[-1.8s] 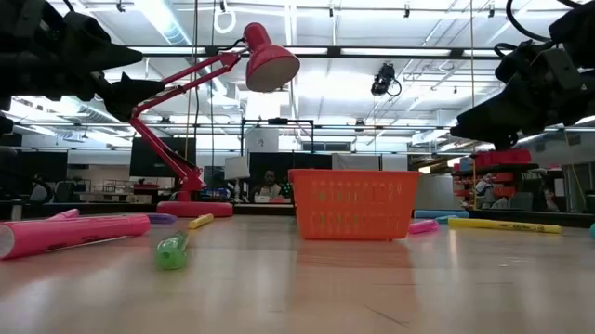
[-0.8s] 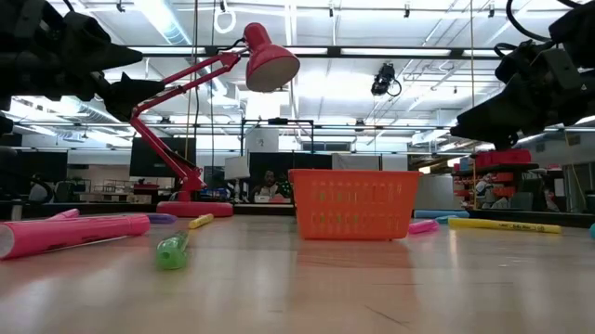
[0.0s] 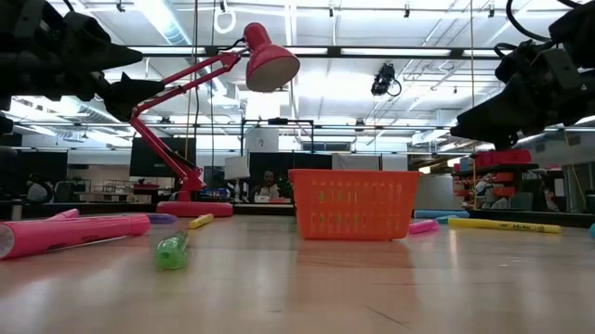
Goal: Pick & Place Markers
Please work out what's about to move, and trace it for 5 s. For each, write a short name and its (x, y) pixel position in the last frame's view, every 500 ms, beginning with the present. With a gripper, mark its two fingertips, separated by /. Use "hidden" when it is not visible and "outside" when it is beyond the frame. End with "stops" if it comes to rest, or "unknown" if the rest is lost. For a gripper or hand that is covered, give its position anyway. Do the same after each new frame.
robot's right gripper: (457, 122)/(451, 133) (457, 122)/(451, 133) (457, 119)/(450, 130) (453, 121)/(449, 131) (456, 114)/(455, 125) (448, 68)/(453, 86) (456, 52)/(465, 69) (464, 35)/(474, 51) (485, 43)/(496, 56) (507, 64)/(515, 74) (514, 79)/(517, 87)

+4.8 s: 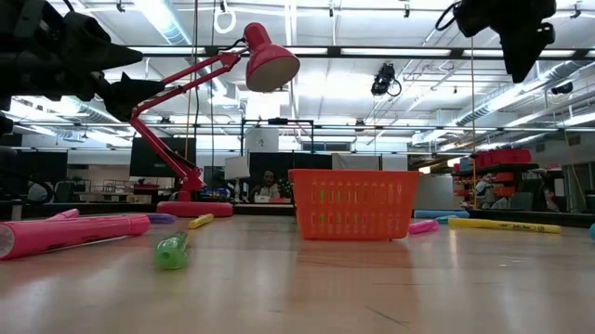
yellow marker: (504, 225) (504, 225) (504, 225) (504, 225) (504, 225) (504, 225) (504, 225) (504, 225) (502, 225) (502, 199) (497, 172)
robot's right gripper: (513, 75)/(518, 83) (513, 81)/(516, 89) (514, 103)/(517, 107) (513, 139)/(517, 140) (510, 178)/(516, 176) (509, 213)/(515, 209) (514, 233)/(520, 229) (516, 236)/(521, 234) (516, 235)/(517, 235) (504, 201)/(505, 201) (537, 166)/(539, 167)

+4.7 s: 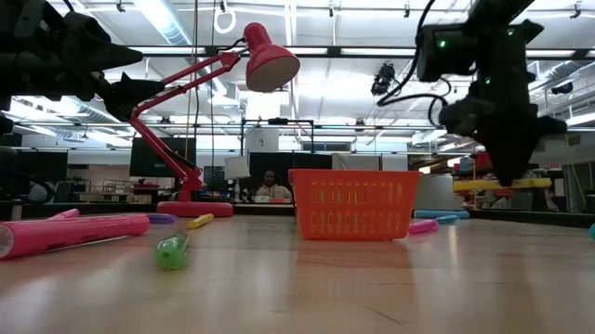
yellow marker: (502, 185) (493, 164) (484, 143) (459, 120) (413, 104) (379, 107) (356, 127) (337, 154) (328, 171) (320, 183) hidden
robot's right gripper: (511, 186)/(512, 186) (539, 160)/(540, 161) (516, 143)/(518, 143) (463, 120)/(465, 120) (416, 104)/(418, 104) (378, 97)/(380, 97) (358, 132)/(361, 133) (336, 158)/(339, 158) (330, 161)/(333, 162) (309, 171)/(324, 174) (299, 169)/(330, 177)

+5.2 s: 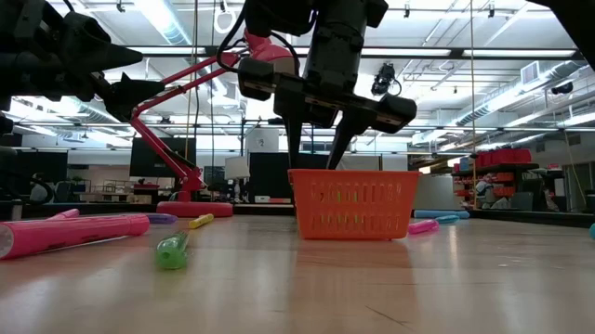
robot's right gripper: (298, 170)/(330, 177) (292, 162)/(319, 171) (288, 136)/(309, 149) (314, 122)/(335, 135) (357, 97)/(380, 111) (405, 89)/(432, 102) (469, 82)/(500, 94) (566, 72)/outside outside outside outside

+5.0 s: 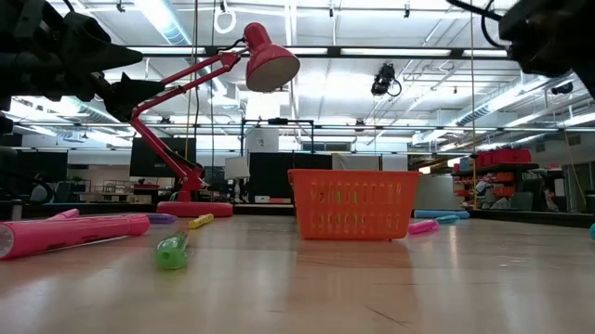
teal marker: (593, 231) (593, 231) (593, 231) (593, 231) (593, 231) (592, 230) (583, 172) (571, 113) (558, 54) (465, 81) (404, 100)
robot's right gripper: outside outside outside outside outside outside outside outside (561, 56)/(576, 61) (453, 91)/(463, 95) (397, 106)/(405, 109)

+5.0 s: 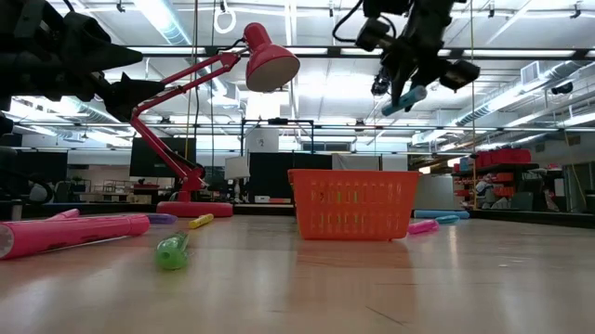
teal marker: (404, 100) (387, 128) (377, 142) (373, 151) (369, 160) hidden hidden hidden hidden hidden hidden
robot's right gripper: (397, 106)/(405, 109) (381, 131)/(387, 133) (370, 143)/(376, 145) (379, 159)/(385, 160) (364, 161)/(369, 163) (329, 166)/(334, 168) (319, 169)/(324, 171) (322, 187)/(327, 189) (320, 187)/(326, 189) (315, 185)/(330, 190) (316, 184)/(331, 189)

